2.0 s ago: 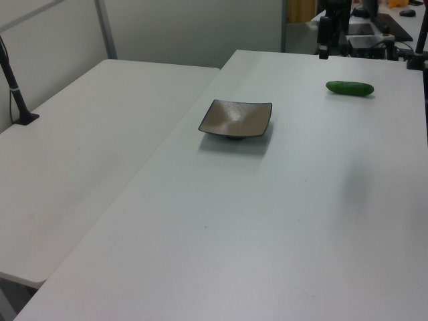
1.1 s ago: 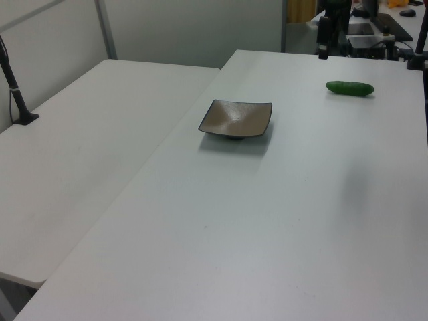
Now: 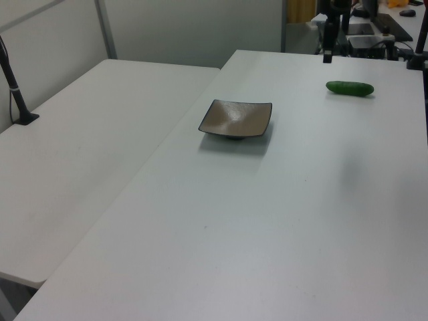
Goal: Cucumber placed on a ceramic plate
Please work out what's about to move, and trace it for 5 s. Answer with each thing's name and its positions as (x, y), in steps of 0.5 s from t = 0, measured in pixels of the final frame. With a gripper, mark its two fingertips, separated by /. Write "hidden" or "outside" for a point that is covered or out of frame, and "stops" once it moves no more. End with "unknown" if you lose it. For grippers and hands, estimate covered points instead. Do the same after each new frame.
green cucumber: (350, 88) (350, 88) (350, 88) (350, 88) (350, 88) (350, 88) (350, 88) (350, 88) (350, 83) (346, 65) (337, 50)
robot gripper: (327, 62)/(328, 49) (321, 52)/(324, 42) (334, 53)/(335, 45) (344, 62)/(346, 53) (347, 80)/(350, 70) (351, 89)/(353, 79) (353, 97)/(354, 86) (354, 95)/(354, 87) (354, 89)/(354, 82) (350, 72)/(351, 65) (342, 58)/(343, 50)

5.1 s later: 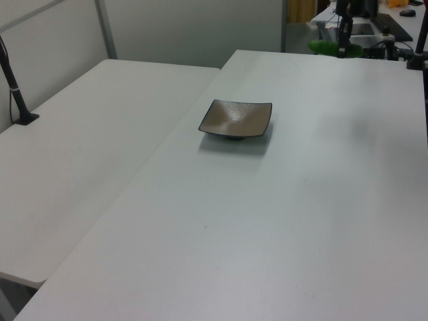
green cucumber: (336, 49) (322, 52) (290, 59) (257, 68) (240, 85) (232, 105) (231, 118) stops
robot gripper: (341, 56)/(342, 49) (326, 60)/(328, 52) (293, 67)/(296, 59) (259, 78)/(263, 69) (242, 94)/(246, 85) (234, 114)/(238, 105) (232, 120)/(237, 106) (227, 109)/(234, 96) (236, 84)/(242, 72) (283, 51)/(288, 41) (320, 44)/(324, 33)

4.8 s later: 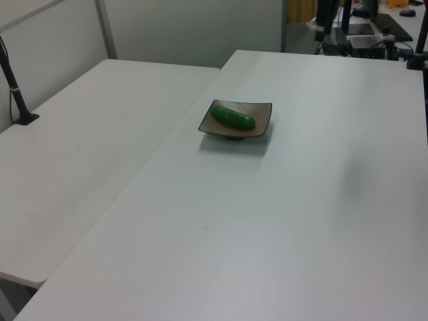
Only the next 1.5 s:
robot gripper: (319, 40)/(322, 29) (323, 52)/(327, 41) (322, 61)/(325, 49) (314, 63)/(317, 51)

